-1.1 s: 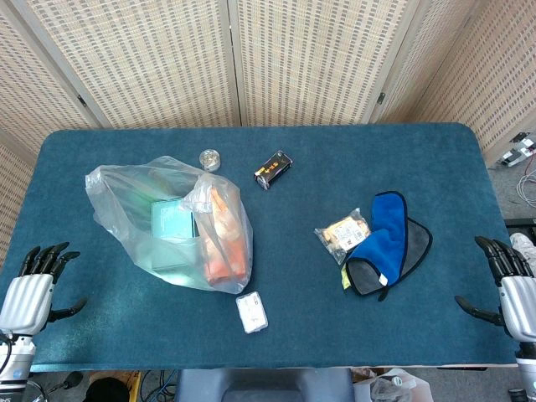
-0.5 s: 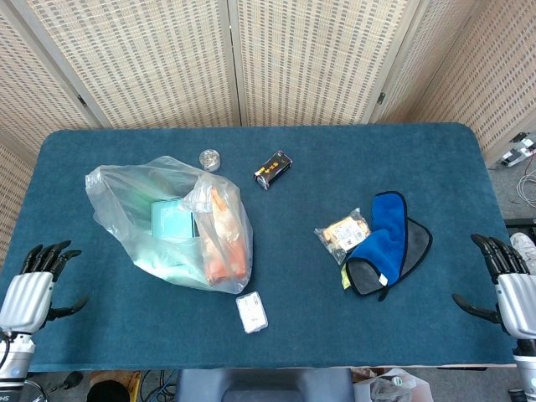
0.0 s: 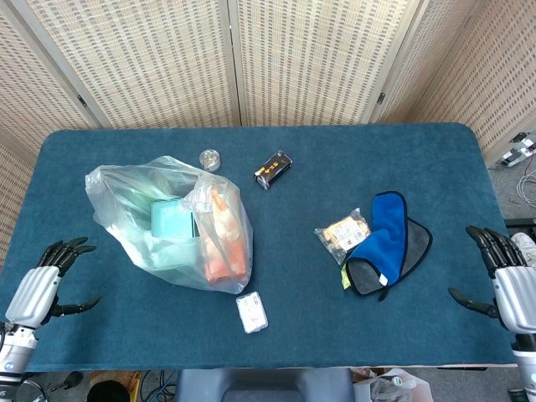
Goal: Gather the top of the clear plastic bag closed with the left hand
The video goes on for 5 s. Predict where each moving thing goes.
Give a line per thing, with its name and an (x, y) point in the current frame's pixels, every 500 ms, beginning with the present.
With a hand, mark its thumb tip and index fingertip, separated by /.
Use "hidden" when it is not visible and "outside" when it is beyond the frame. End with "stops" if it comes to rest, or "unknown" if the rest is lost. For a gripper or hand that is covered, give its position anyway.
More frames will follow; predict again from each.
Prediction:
clear plastic bag with items: (178, 224) (178, 224) (188, 224) (184, 223) (182, 224) (190, 225) (193, 227) (195, 228) (196, 231) stops
left robot hand: (100, 297)/(95, 248) (111, 281)/(99, 221) (139, 273)/(137, 208) (137, 252)/(142, 196) (139, 254)/(148, 200) (155, 248)/(171, 197) (161, 253)/(178, 201) (165, 260)/(182, 207) (171, 262)/(189, 210) stops
right robot hand: (449, 289)/(466, 228) (441, 253)/(460, 187) (431, 234)/(455, 163) (418, 229)/(437, 157) (417, 226)/(437, 154) (357, 221)/(354, 152) (282, 221)/(258, 152) (219, 220)/(182, 153) (188, 219)/(142, 154) (179, 218)/(124, 153) (176, 216)/(114, 149)

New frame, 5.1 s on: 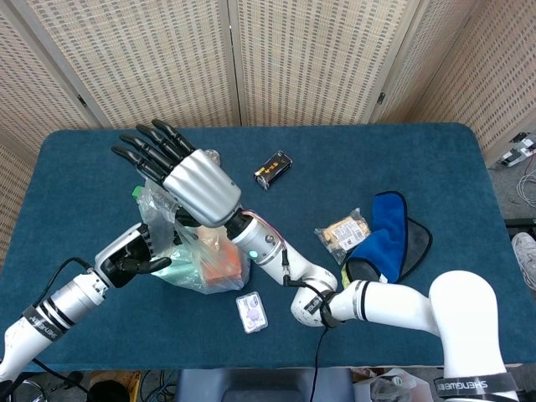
left robot hand: (171, 260)/(191, 210) (171, 250)/(193, 203) (169, 244)/(196, 200) (167, 234)/(200, 196) (166, 229)/(202, 194) (163, 226)/(202, 191) (160, 222)/(202, 189) (157, 219)/(202, 186) (155, 214)/(203, 183) (160, 207)/(210, 184) (166, 202)/(217, 183)
right robot hand: (176, 216)/(112, 148) (179, 214)/(115, 145) (182, 212)/(119, 140) (177, 210)/(112, 136) (171, 208)/(104, 134) (167, 213)/(98, 139) (173, 217)/(106, 149) (180, 221)/(118, 161) (203, 220)/(155, 156) (250, 204)/(210, 132) (294, 194)/(269, 117)

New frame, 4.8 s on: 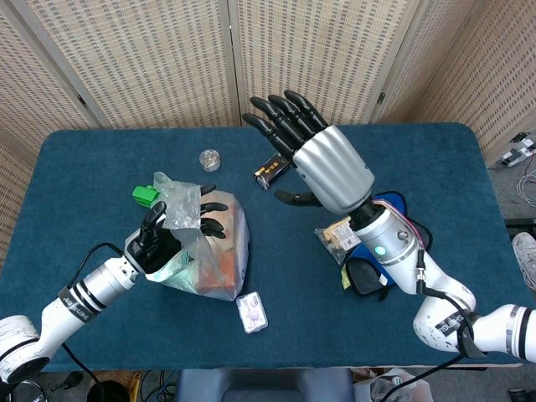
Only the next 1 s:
left robot hand: (163, 203)/(215, 186) (170, 201)/(220, 178) (183, 209)/(209, 177)
right robot hand: (275, 193)/(243, 116) (324, 196)/(307, 118) (363, 245)/(348, 178)

